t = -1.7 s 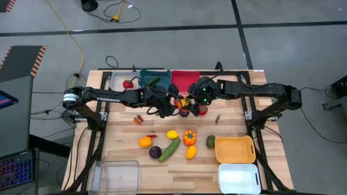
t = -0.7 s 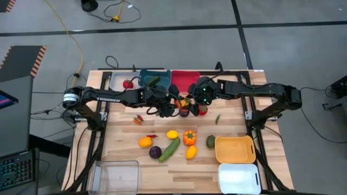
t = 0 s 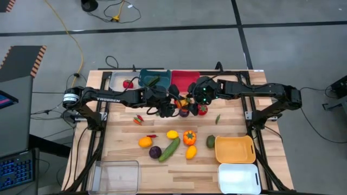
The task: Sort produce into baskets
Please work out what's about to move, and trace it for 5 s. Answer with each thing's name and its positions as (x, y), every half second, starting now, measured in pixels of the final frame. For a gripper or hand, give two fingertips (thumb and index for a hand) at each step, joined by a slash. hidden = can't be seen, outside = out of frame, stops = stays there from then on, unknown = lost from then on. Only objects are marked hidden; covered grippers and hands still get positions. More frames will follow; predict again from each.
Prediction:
red-yellow apple: (182, 102) (171, 93) (160, 83) (143, 78) (132, 77) stops
hand on the left: outside outside outside (118, 194)/(112, 191) (105, 194)/(102, 192) outside outside outside outside outside outside
robot's left gripper: (184, 100)/(180, 106) (178, 94)/(175, 100) (158, 78)/(156, 86) (144, 68)/(144, 76) (129, 73)/(131, 80) (130, 73)/(132, 81) (130, 73)/(132, 82) (129, 70)/(131, 80) (139, 82)/(143, 92) (136, 102)/(140, 111) (142, 106)/(145, 115)
robot's right gripper: (181, 107)/(185, 96) (189, 93)/(194, 82) (194, 86)/(200, 76) (194, 87)/(200, 77) (194, 87)/(200, 77) (194, 87)/(200, 77) (194, 87)/(200, 77) (194, 87)/(200, 77) (195, 85)/(201, 75) (194, 86)/(200, 77) (194, 90)/(200, 80)

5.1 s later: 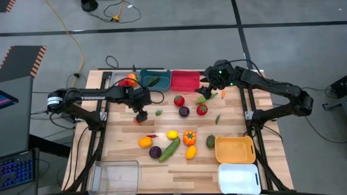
robot's left gripper: (146, 105)/(148, 114) (156, 106)/(159, 115) (157, 108)/(159, 115) (158, 110)/(159, 114) (161, 108)/(162, 111) (164, 90)/(165, 93) (157, 76)/(158, 79) (154, 73)/(155, 76) (154, 72)/(155, 78) (155, 71)/(155, 78) (155, 69)/(156, 75)
robot's right gripper: (194, 91)/(200, 81) (193, 94)/(198, 83) (193, 94)/(198, 83) (193, 94)/(198, 84) (193, 94)/(198, 83) (194, 95)/(199, 85) (196, 97)/(201, 87) (196, 97)/(201, 87) (196, 97)/(201, 87) (198, 94)/(202, 82) (203, 90)/(207, 77)

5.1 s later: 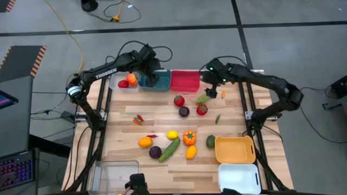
light green gourd: (204, 99) (204, 99) (204, 99) (203, 99) (199, 91) (190, 78) (186, 74) (186, 80) stops
robot's left gripper: (155, 69)/(156, 75) (155, 69)/(156, 76) (155, 69)/(156, 76) (155, 69)/(156, 76) (155, 70)/(156, 76) (155, 71)/(156, 77) (156, 73)/(157, 80) (148, 79)/(149, 86) (143, 85)/(145, 91) stops
robot's right gripper: (204, 91)/(207, 79) (206, 100)/(207, 88) (207, 104)/(207, 93) (208, 103)/(207, 96) (205, 96)/(205, 90) (191, 82)/(192, 75) (187, 77)/(189, 70) (187, 78)/(189, 69) (194, 78)/(198, 69) (208, 89)/(214, 82) (218, 92)/(227, 88)

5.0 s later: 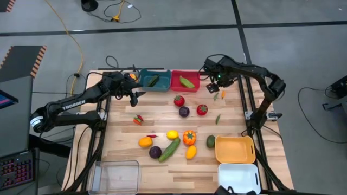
slender green chili: (218, 119) (218, 119) (218, 119) (218, 119) (218, 119) (218, 119) hidden hidden hidden hidden (171, 82)
robot's right gripper: (218, 92)/(227, 88) (221, 101)/(230, 98) (219, 111)/(228, 108) (214, 117)/(223, 114) (215, 124)/(224, 121) (214, 124)/(222, 120) (214, 123)/(219, 121) (215, 122)/(217, 121) (215, 120)/(216, 119) (207, 111)/(208, 110) (170, 85)/(171, 83)

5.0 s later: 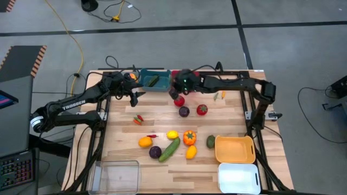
slender green chili: (171, 82) (163, 75) (159, 82) stops
red chili: (140, 118) (140, 118) (140, 118) (140, 118) (140, 118) (140, 118) (140, 118) (140, 117) (141, 115) (145, 111) (153, 91)
robot's left gripper: (143, 86)/(146, 92) (142, 85)/(145, 90) (142, 85)/(145, 91) (139, 100)/(140, 106) (137, 107)/(138, 113) (137, 111)/(137, 117) (137, 113)/(137, 117) (137, 114)/(137, 116) (137, 115)/(137, 115) (142, 110)/(142, 110) (150, 91)/(150, 91)
robot's right gripper: (170, 85)/(171, 83) (162, 81)/(163, 80) (161, 82)/(164, 79) (161, 82)/(163, 78) (161, 80)/(163, 77) (161, 81)/(164, 77) (161, 81)/(164, 78) (161, 81)/(164, 78) (161, 81)/(164, 78) (163, 78)/(165, 75) (170, 80)/(172, 77)

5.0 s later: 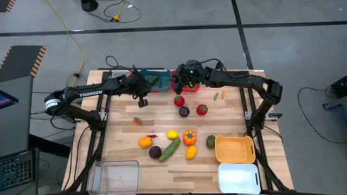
robot's left gripper: (150, 91)/(150, 91) (149, 78)/(149, 78) (148, 75)/(149, 77) (147, 73)/(150, 79) (147, 74)/(150, 79) (147, 74)/(150, 79) (148, 74)/(150, 79) (148, 75)/(150, 81) stops
robot's right gripper: (170, 80)/(172, 77) (172, 89)/(174, 85) (172, 91)/(174, 87) (172, 91)/(174, 86) (170, 94)/(174, 87) (169, 106)/(170, 97) (173, 138)/(171, 127) (175, 152)/(172, 141) (174, 153)/(170, 142) (173, 155)/(168, 145) (174, 154)/(169, 145)

